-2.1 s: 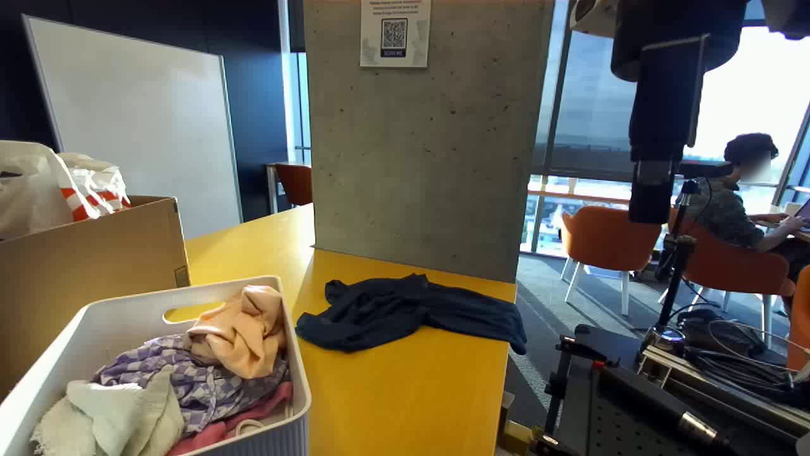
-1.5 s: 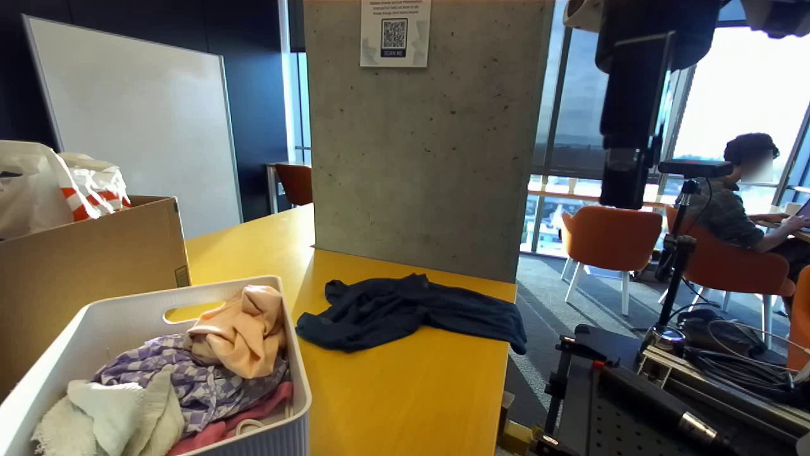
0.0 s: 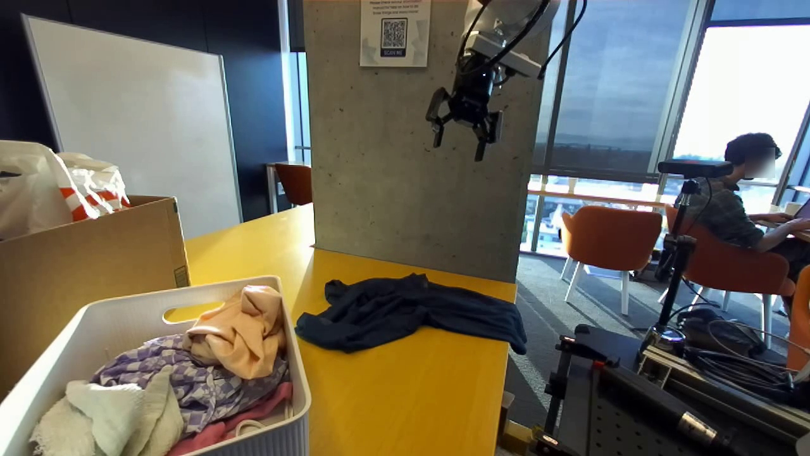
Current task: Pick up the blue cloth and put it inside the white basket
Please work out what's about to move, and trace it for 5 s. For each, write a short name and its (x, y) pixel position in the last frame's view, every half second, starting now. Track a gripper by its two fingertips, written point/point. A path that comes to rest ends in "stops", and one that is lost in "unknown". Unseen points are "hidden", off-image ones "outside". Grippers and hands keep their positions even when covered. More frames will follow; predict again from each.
gripper: (477, 161)/(438, 149) (472, 160)/(433, 148) (429, 209)/(393, 202) (392, 254)/(356, 252) (403, 278)/(370, 276) (403, 288)/(370, 289) (403, 293)/(369, 295) (403, 301)/(369, 305) (402, 308)/(368, 313) (396, 316)/(370, 320) (384, 318)/(377, 319)

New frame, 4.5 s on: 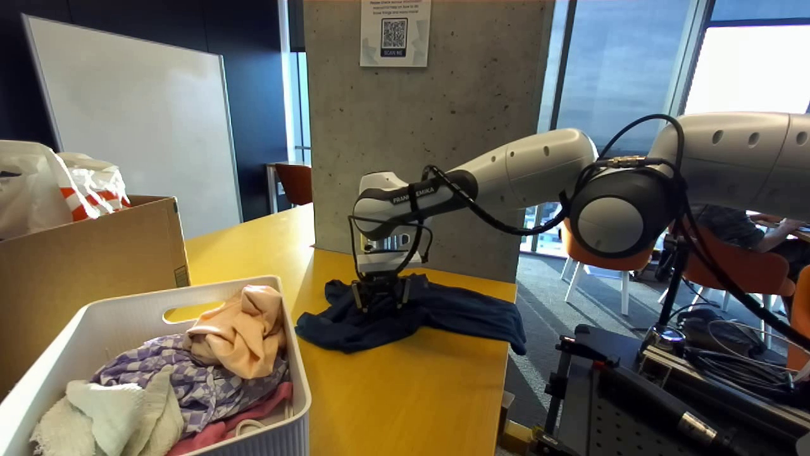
dark blue cloth: (408, 313) (408, 313) (406, 312) (386, 302) (365, 292) (344, 278) (321, 260) (325, 280) (331, 300) stops
gripper: (395, 317)/(371, 320) (383, 318)/(378, 319) (372, 306)/(370, 306) (358, 283)/(356, 283) (342, 246)/(340, 246) (322, 200)/(320, 200) (311, 180)/(308, 180) (317, 212)/(315, 211) (328, 273)/(325, 273) (346, 298)/(344, 298) (348, 285)/(330, 282)

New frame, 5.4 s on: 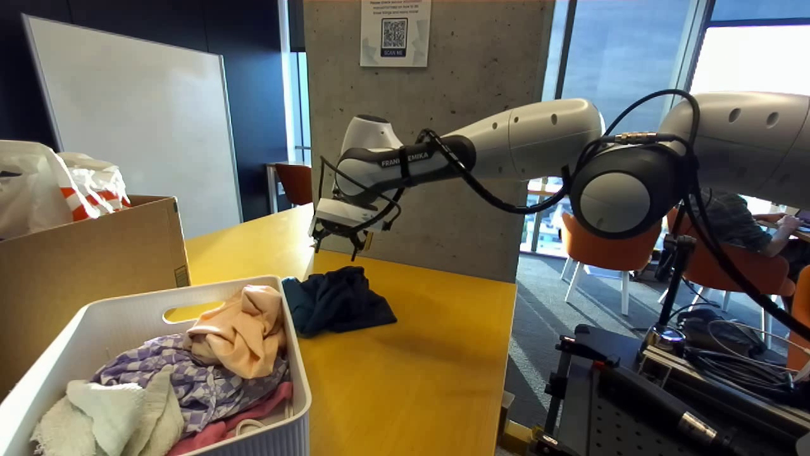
dark blue cloth: (333, 303) (333, 303) (333, 303) (333, 303) (333, 303) (333, 304) (335, 305) (337, 305) (338, 302) (332, 291) (297, 265)
gripper: (351, 259)/(319, 252) (383, 266)/(349, 261) (385, 270)/(352, 265) (383, 278)/(350, 273) (381, 289)/(348, 286) (385, 301)/(352, 300) (389, 308)/(356, 307) (381, 309)/(361, 308) (374, 307)/(367, 307) (359, 278)/(353, 277) (318, 238)/(312, 236)

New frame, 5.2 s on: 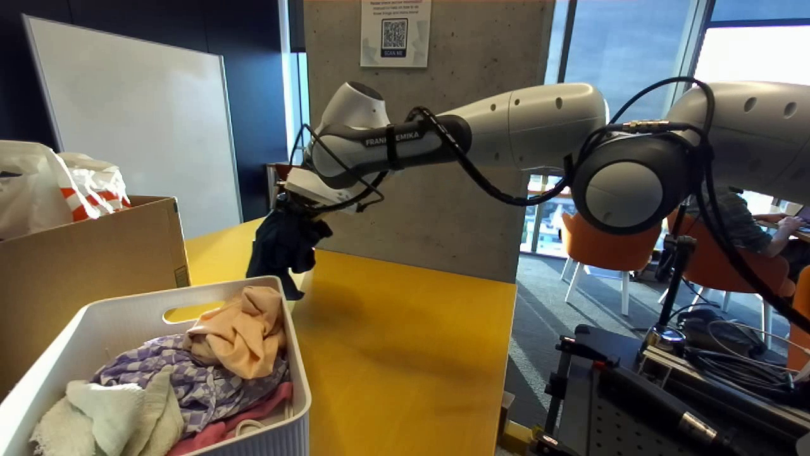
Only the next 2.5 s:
dark blue cloth: (281, 253) (188, 255) (158, 289) (162, 310) (166, 316) (171, 322)
gripper: (293, 224)/(286, 222) (202, 214)/(191, 211) (159, 277)/(144, 276) (221, 300)/(210, 301) (238, 299)/(196, 303) (197, 316)/(119, 324)

